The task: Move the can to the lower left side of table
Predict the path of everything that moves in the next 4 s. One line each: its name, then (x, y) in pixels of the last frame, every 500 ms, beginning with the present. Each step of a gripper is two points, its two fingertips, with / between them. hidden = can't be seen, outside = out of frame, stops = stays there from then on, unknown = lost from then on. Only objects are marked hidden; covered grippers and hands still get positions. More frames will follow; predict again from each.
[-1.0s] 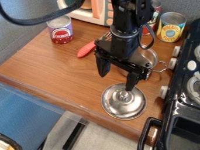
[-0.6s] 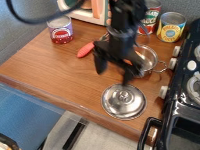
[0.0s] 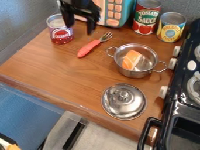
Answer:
purple cherries can: (60, 29) (60, 29) (60, 29) (65, 24) (65, 31) (65, 31) (64, 33) (59, 39) (50, 48)
black robot gripper: (69, 27)/(89, 34) (61, 14)/(80, 20) (62, 17)/(79, 23) (64, 12)/(81, 20) (65, 4)/(83, 9) (66, 7)/(83, 13) (70, 21)/(87, 27) (72, 35)/(86, 41) (63, 39)/(78, 45)

